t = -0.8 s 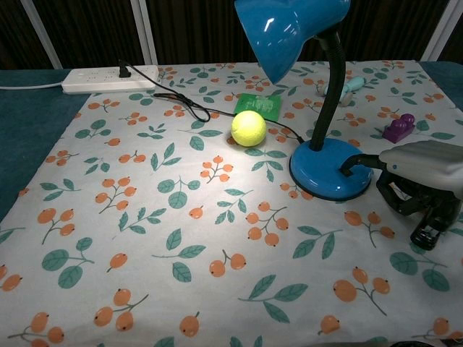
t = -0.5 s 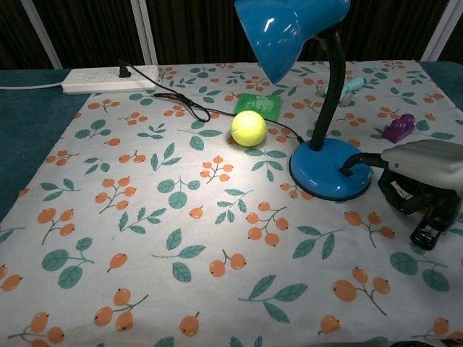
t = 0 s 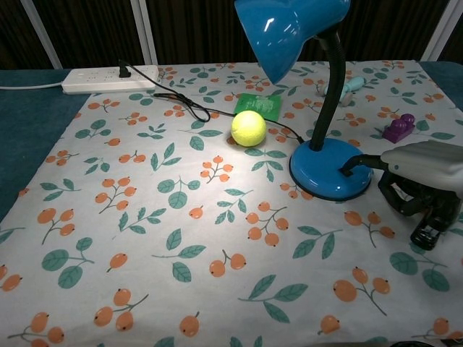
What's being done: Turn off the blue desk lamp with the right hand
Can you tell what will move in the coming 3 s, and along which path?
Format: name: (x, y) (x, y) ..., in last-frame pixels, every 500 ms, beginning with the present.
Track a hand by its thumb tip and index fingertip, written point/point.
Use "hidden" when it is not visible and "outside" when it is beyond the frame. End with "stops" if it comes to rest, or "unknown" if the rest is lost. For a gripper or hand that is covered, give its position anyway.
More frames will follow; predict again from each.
right robot hand: (390, 197)/(342, 171) (390, 198)/(342, 171) (389, 197)/(341, 171) (392, 171)/(350, 136) (445, 115)/(412, 49) outside outside

